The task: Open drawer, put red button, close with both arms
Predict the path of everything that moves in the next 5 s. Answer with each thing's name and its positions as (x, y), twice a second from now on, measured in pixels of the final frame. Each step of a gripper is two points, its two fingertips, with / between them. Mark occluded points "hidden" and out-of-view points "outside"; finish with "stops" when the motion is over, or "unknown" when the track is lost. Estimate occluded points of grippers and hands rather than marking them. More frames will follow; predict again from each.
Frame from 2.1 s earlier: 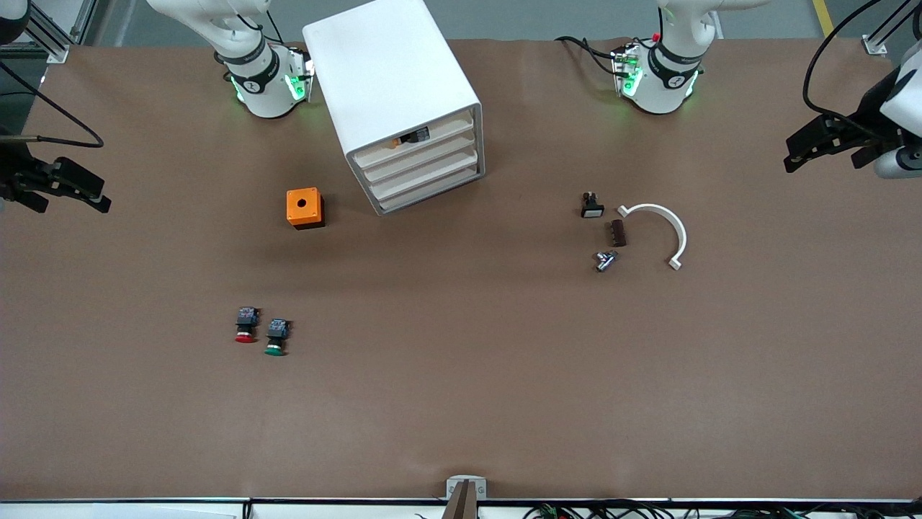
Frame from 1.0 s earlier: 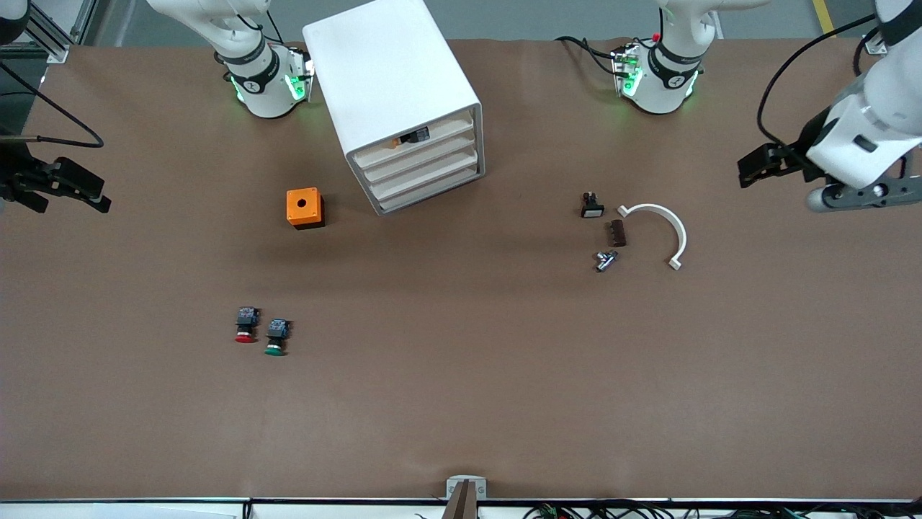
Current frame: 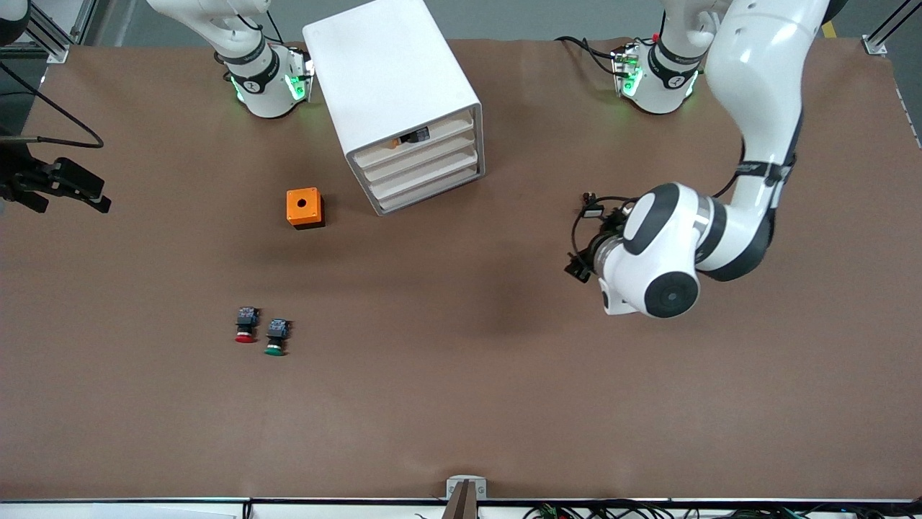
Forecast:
red push button: (246, 324) (246, 324) (246, 324) (246, 324) (246, 324) (246, 324) (246, 324) (246, 324) (246, 322) (244, 314) (279, 282)
white drawer: (405, 128) (405, 128) (405, 128) (405, 128) (405, 128) (414, 146) (427, 171) stops
robot's left gripper: (572, 254)/(599, 220) (513, 241)/(523, 203) (479, 225)/(483, 191) (450, 195)/(450, 170) (431, 160)/(430, 146) (434, 162)/(433, 157) (459, 206)/(459, 202) (467, 231)/(463, 207) (480, 264)/(476, 230) (533, 294)/(529, 253) (596, 309)/(593, 263)
robot's right gripper: (48, 207)/(106, 207) (48, 207)/(106, 207) (44, 208)/(103, 209) (90, 234)/(141, 234) (147, 263)/(193, 261) (193, 295)/(233, 294) (216, 313)/(252, 314) (225, 317)/(255, 318) (234, 317)/(249, 318) (232, 309)/(247, 311) (265, 273)/(281, 281)

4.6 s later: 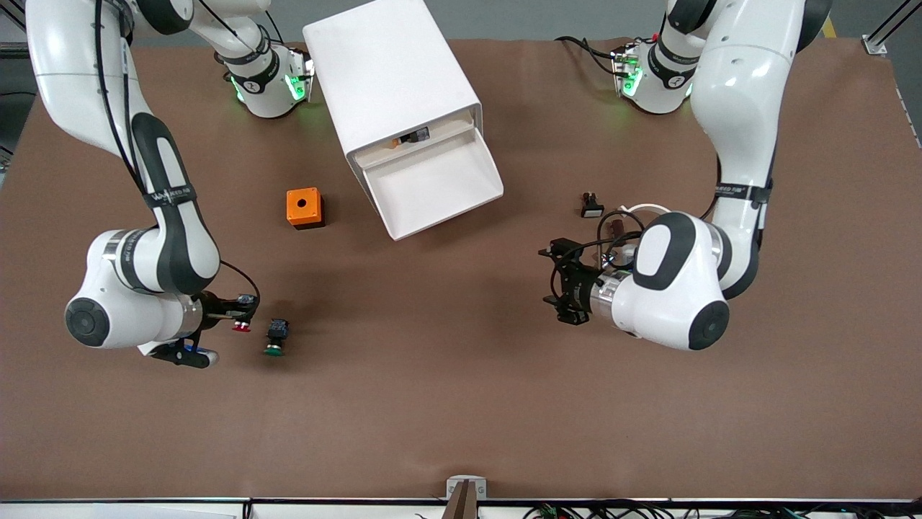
red push button: (244, 313) (287, 275) (336, 238) (394, 216) (423, 208) (429, 207) (429, 206) (429, 206) hidden hidden hidden
white drawer: (429, 177) (429, 177) (429, 177) (429, 177) (429, 177) (429, 177) (429, 177) (429, 177) (424, 167) (413, 145) (405, 128)
robot's left gripper: (545, 296)/(540, 254) (603, 311)/(602, 264) (621, 312)/(643, 270) (623, 292)/(660, 264) (612, 277)/(652, 259) (564, 264)/(604, 252) (516, 262)/(554, 247) (467, 245)/(504, 232) (436, 219)/(472, 205) (411, 184)/(447, 171) (412, 174)/(447, 160)
robot's right gripper: (236, 304)/(251, 307) (275, 266)/(290, 276) (339, 221)/(351, 236) (407, 198)/(414, 214) (434, 190)/(439, 206) (428, 184)/(437, 220) (333, 197)/(352, 238) (224, 216)/(254, 248) (111, 234)/(156, 242) (65, 212)/(121, 212) (56, 209)/(113, 208)

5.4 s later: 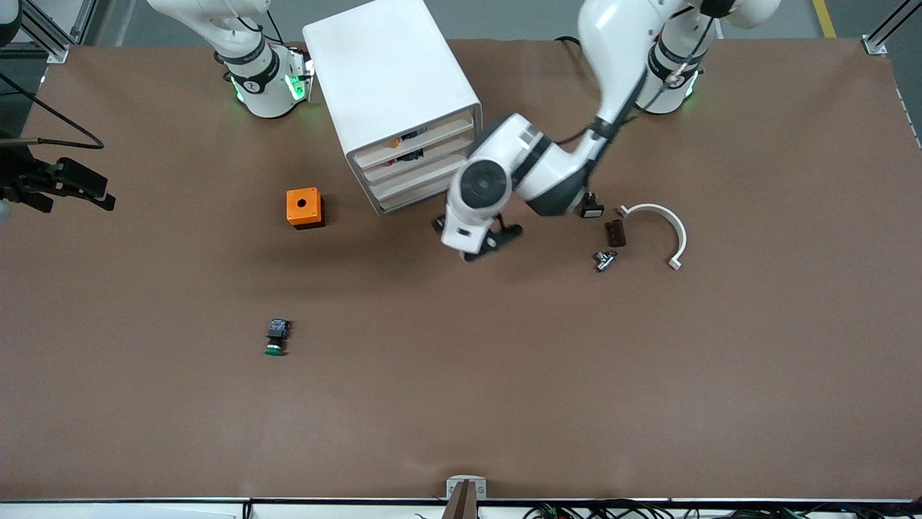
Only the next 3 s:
robot's left gripper: (447, 223)/(481, 205) (557, 291)/(594, 266) (715, 287)/(762, 264) (744, 234)/(802, 223) (751, 169)/(810, 162) (752, 155)/(811, 149) (759, 156)/(819, 151)

